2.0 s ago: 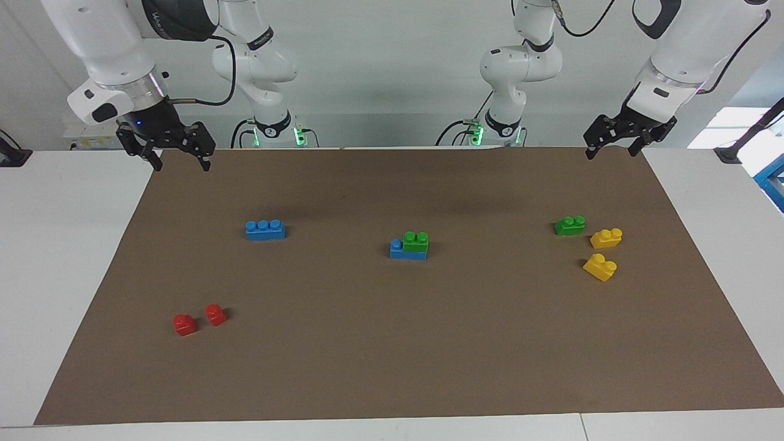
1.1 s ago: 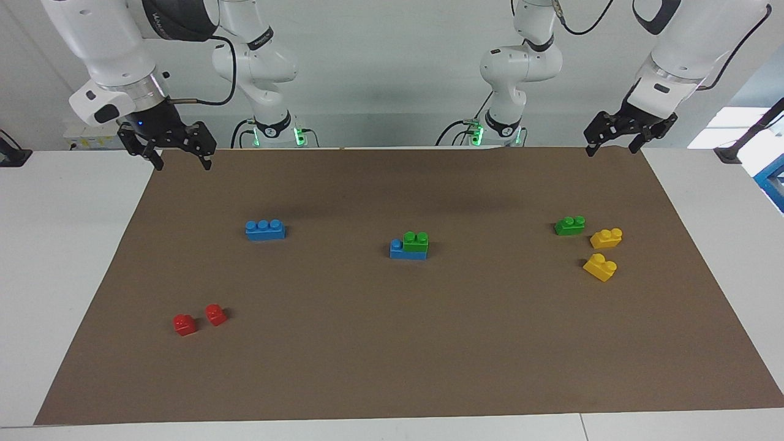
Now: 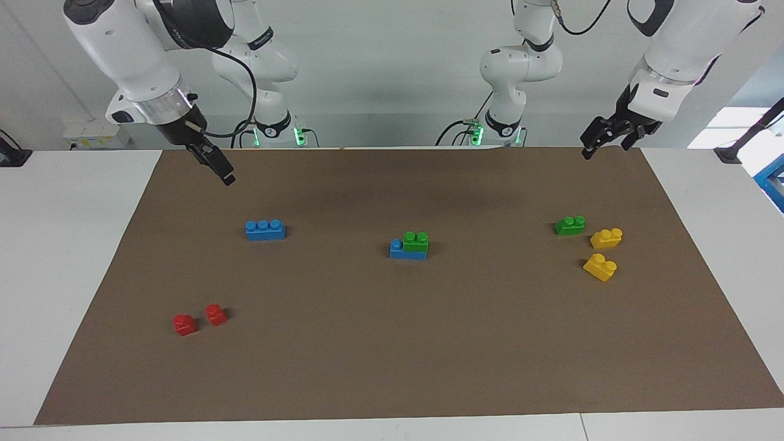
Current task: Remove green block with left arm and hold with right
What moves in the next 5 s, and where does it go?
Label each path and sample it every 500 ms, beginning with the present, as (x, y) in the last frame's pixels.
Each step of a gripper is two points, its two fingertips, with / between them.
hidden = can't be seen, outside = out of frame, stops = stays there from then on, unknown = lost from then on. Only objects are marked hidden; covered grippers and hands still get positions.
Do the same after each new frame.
robot's left gripper: (589, 156)/(625, 147) (563, 158)/(593, 142) (543, 166)/(561, 142) (512, 174)/(516, 147) (483, 189)/(480, 162) (448, 223)/(442, 195) (442, 235)/(433, 207) (430, 240)/(420, 213) (419, 248)/(410, 221) stops
robot's right gripper: (207, 162)/(231, 182) (255, 166)/(265, 193) (295, 182)/(299, 214) (336, 193)/(337, 225) (356, 203)/(356, 234) (368, 210)/(368, 240) (380, 219)/(380, 248) (385, 226)/(384, 254) (390, 232)/(389, 261) (395, 237)/(393, 265) (397, 240)/(395, 265)

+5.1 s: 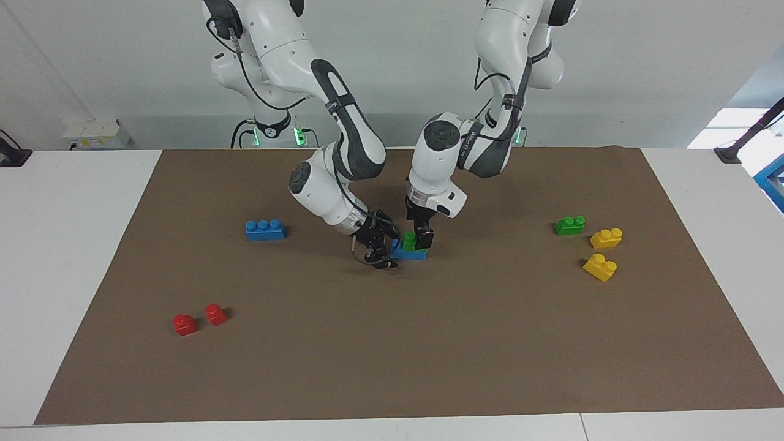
green block: (415, 241) (416, 242) (417, 243) (418, 243) (423, 239) (442, 225) (481, 217) (532, 224) (552, 233) (550, 243) (552, 248)
long blue block: (408, 250) (410, 251) (411, 254) (412, 253) (413, 252) (412, 253) (397, 256) (339, 264) (287, 270) (267, 268) (263, 268)
robot's left gripper: (419, 249)/(410, 222) (420, 249)/(411, 222) (421, 251)/(412, 224) (421, 249)/(417, 239) (424, 248)/(421, 237) (449, 227)/(445, 217) (484, 221)/(482, 210) (542, 231)/(545, 221) (554, 239)/(559, 231) (552, 250)/(557, 241) (555, 260)/(557, 250)
robot's right gripper: (398, 240)/(395, 266) (400, 245)/(398, 264) (401, 249)/(400, 259) (401, 248)/(401, 259) (404, 247)/(404, 257) (402, 250)/(402, 260) (399, 252)/(398, 263) (321, 262)/(320, 274) (276, 270)/(276, 281) (255, 266)/(254, 277) (259, 263)/(258, 274)

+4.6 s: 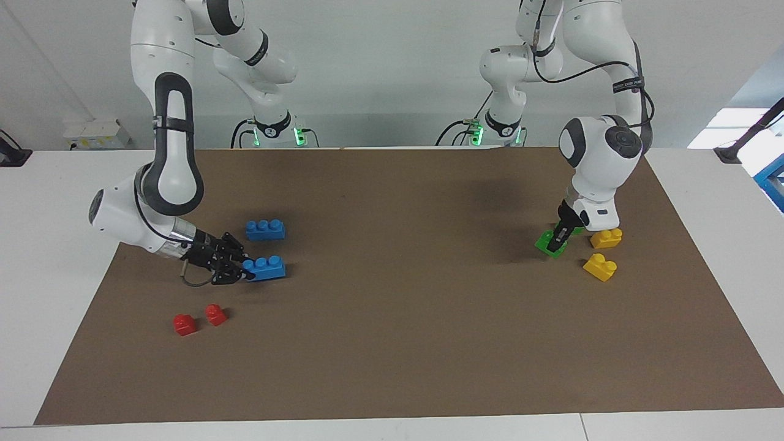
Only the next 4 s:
robot's left gripper: (553, 251)/(557, 242) (555, 260)/(557, 251) (559, 263)/(562, 254) (559, 266)/(565, 250) (571, 266)/(581, 241) (589, 240)/(612, 218) (593, 195)/(628, 182) (588, 165)/(627, 161) (588, 156)/(625, 153)
robot's right gripper: (256, 266)/(255, 277) (259, 263)/(258, 274) (253, 263)/(252, 275) (252, 259)/(250, 278) (241, 234)/(236, 264) (216, 196)/(228, 218) (177, 154)/(215, 159) (174, 152)/(215, 155) (164, 154)/(207, 157)

